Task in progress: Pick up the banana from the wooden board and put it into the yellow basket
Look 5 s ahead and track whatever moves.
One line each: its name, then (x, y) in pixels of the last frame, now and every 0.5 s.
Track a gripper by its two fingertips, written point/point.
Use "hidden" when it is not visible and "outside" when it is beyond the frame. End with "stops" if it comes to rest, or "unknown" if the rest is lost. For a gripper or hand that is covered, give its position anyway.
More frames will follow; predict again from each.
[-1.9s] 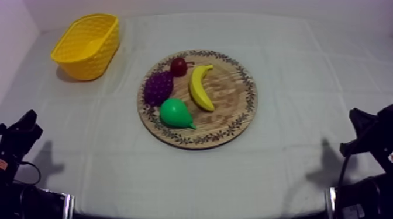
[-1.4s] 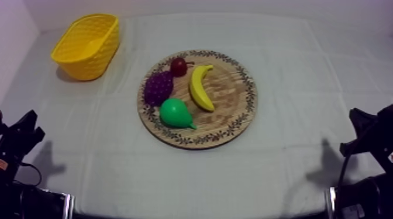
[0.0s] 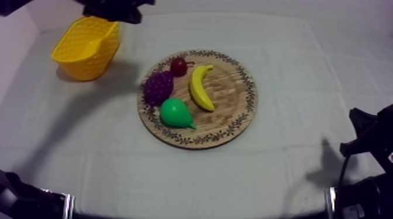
robot's left gripper: (136, 24)/(136, 24) (169, 42)/(169, 42) (187, 52)/(187, 52) (188, 61)/(188, 61) (173, 63)/(199, 68) (176, 58)/(207, 69) (180, 64)/(209, 72) (181, 77)/(207, 84) (188, 81)/(212, 86) (189, 87)/(212, 92) (190, 89)/(206, 92)

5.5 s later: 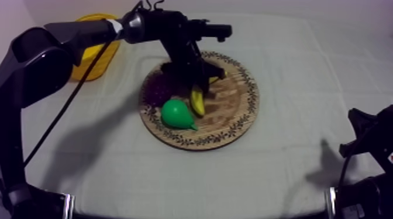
yellow banana: (200, 91) (166, 54) (131, 17) (88, 16) (80, 26) (87, 39) (88, 45) (88, 47) stops
robot's left gripper: (193, 90)/(206, 92) (197, 61)/(211, 62) (129, 21)/(142, 19) (74, 26)/(86, 23) (77, 31)/(87, 28) (82, 39)/(98, 36) (81, 39)/(93, 36) (74, 30)/(77, 30) (63, 29)/(64, 29) (49, 79)/(50, 79) (40, 113)/(40, 113)

